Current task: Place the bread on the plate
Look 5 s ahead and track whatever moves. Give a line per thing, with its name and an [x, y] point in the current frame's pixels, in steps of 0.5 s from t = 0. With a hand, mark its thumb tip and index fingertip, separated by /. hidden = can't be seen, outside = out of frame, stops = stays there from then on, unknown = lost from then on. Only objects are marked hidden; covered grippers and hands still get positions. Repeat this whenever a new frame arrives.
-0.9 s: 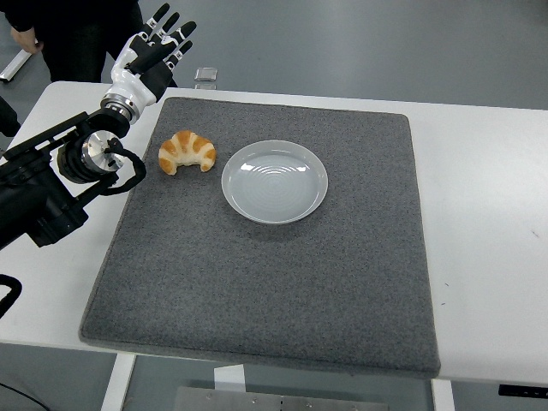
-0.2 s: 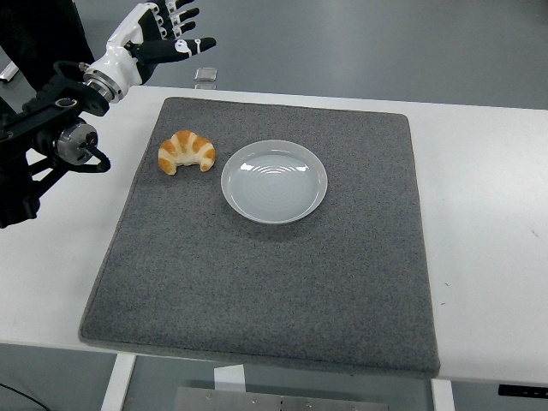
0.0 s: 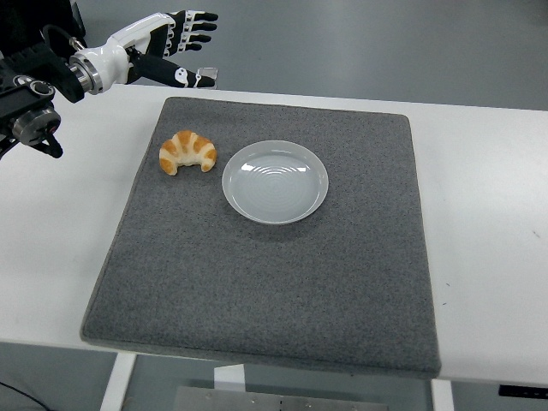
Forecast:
croissant: [187, 152] [187, 152] [187, 152] [187, 152] [187, 152] [187, 151] [185, 149] [187, 101] [217, 55] [265, 73] [287, 146]
black and white robot hand: [215, 83]/[218, 16] [171, 123]/[197, 66] [172, 154]/[200, 103] [187, 165]/[213, 120] [192, 170]/[216, 130] [196, 168]/[217, 139] [197, 163]/[214, 144] [200, 115]/[217, 98] [230, 72]/[252, 55] [276, 91]/[302, 77] [296, 162]/[321, 153]

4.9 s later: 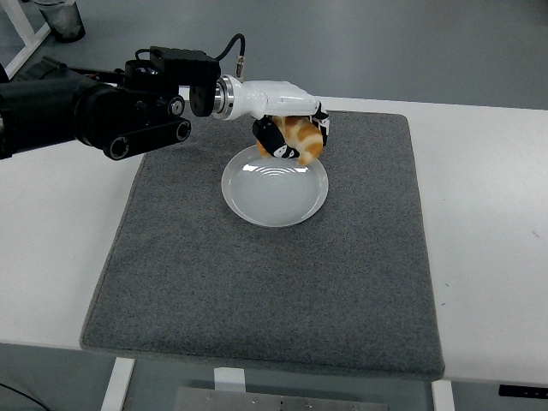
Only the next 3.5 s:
croissant: [290, 138] [277, 169] [272, 179] [269, 185] stops
black and white robot hand: [300, 155]/[325, 146] [286, 184]/[310, 175] [281, 193]/[304, 184] [278, 198]/[301, 190] [285, 177]/[321, 145] [295, 129]/[339, 64] [224, 23]/[219, 5] [155, 2]/[130, 0]

